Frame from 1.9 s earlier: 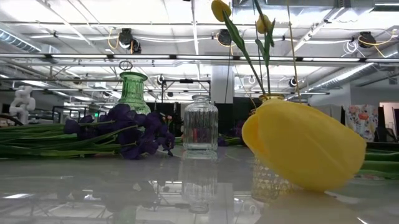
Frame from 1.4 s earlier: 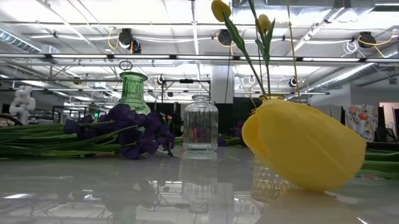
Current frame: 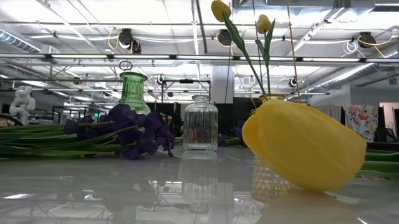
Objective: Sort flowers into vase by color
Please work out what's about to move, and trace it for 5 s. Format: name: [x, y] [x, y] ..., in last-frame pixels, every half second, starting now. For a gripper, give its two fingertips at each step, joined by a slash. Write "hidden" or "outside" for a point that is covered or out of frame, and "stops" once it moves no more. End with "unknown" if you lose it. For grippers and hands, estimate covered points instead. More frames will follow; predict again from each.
red tulip: [201, 24] [193, 26] [194, 31] [196, 38] [200, 48] [201, 57] [198, 60] [201, 62] [203, 63] stops
yellow tulip: [318, 149] [318, 149] [318, 149] [318, 149] [318, 149] [318, 149] [318, 149] [318, 149] [317, 149] [317, 149] [302, 151]
robot's left gripper: outside outside outside [199, 20]/[199, 20] [203, 34]/[203, 33] [206, 53]/[207, 51] [201, 57]/[204, 49] [178, 35]/[176, 19] [173, 2]/outside outside outside

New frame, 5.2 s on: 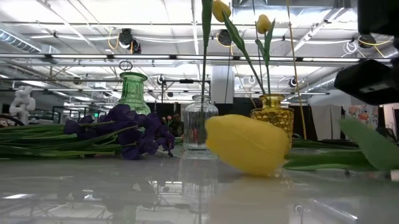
yellow tulip: [294, 152] hidden hidden [327, 21] [285, 32] [267, 43] [265, 54] [257, 65] [254, 67] stops
robot's left gripper: outside outside outside outside outside outside outside outside outside outside [171, 11]/outside
robot's right gripper: outside outside outside outside outside [263, 13]/[263, 13] [260, 24]/[260, 24] [258, 32]/[261, 36] [273, 14]/[276, 21] outside [315, 18]/[320, 20]

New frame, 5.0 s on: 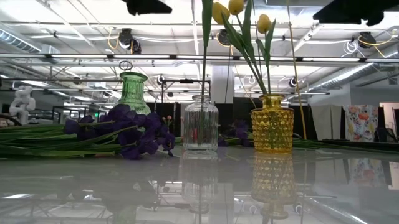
red tulip: [156, 141] [156, 141] [156, 141] [156, 141] [156, 141] [156, 141] [156, 141] [156, 141] [156, 140] [157, 120] [160, 71]
robot's left gripper: [171, 11]/outside [171, 30]/[177, 20] [160, 54]/[165, 47] [159, 91]/[164, 89] [142, 103]/[147, 106] [145, 125]/[147, 126] [144, 131]/[145, 132] [133, 139]/[133, 141] [133, 142]/[133, 143] [139, 127]/[139, 127] [146, 67]/[146, 67]
robot's right gripper: [315, 18]/[320, 20] [299, 38]/[304, 43] [287, 57]/[288, 61] [287, 62]/[287, 63] [285, 72]/[286, 75] [283, 67]/[284, 70] [283, 66]/[284, 70] [283, 66]/[284, 70] [283, 66]/[284, 70] [283, 66]/[284, 70] [282, 63]/[283, 67]

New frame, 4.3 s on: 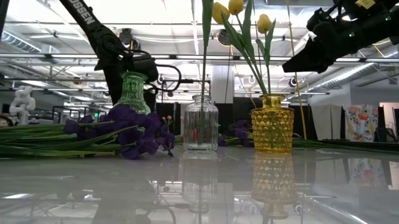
red tulip: [156, 139] [159, 91] [162, 42] [172, 22] [186, 20] [194, 28] [198, 38] [201, 48] [203, 58] [205, 69] [206, 78]
robot's left gripper: [134, 140]/[134, 140] [139, 93]/[139, 93] [165, 23]/[165, 23] outside outside [194, 5]/[194, 5] [198, 24]/[198, 24] [201, 37]/[201, 37] [203, 47]/[203, 47] [205, 55]/[206, 55] [204, 64]/[208, 58]
robot's right gripper: [283, 66]/[284, 70] [283, 66]/[284, 69] [280, 58]/[281, 62] stops

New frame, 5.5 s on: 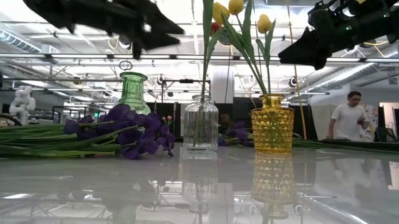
red tulip: hidden hidden hidden hidden hidden hidden hidden [67, 85] [84, 28] [120, 10] [153, 11]
green glass vase: [132, 112] [132, 112] [132, 112] [132, 112] [132, 112] [133, 112] [142, 112] [164, 113] stops
robot's left gripper: [180, 41]/[184, 32] [126, 34]/[127, 25] [67, 68]/[66, 59] [40, 101]/[42, 86] [4, 140]/[9, 124] [12, 147]/[16, 138] [21, 141]/[21, 141] [36, 101]/[36, 101] outside outside outside
robot's right gripper: [279, 55]/[280, 60] [279, 56]/[280, 60] [279, 56]/[280, 60] [279, 56]/[281, 61] [279, 57]/[281, 61] [279, 57]/[281, 62] [279, 56]/[281, 61] [278, 48]/[278, 54] outside/[279, 5] outside outside

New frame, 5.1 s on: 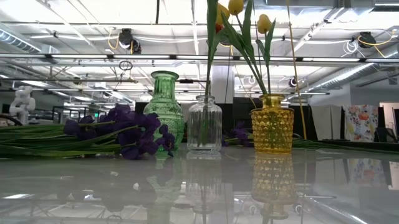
robot's left gripper: outside outside outside [158, 5]/outside [140, 50]/[139, 40] [133, 79]/[131, 67] [150, 90]/[150, 78] [163, 94]/[165, 83] [165, 95]/[168, 86] [165, 95]/[167, 89] [157, 92]/[158, 86]

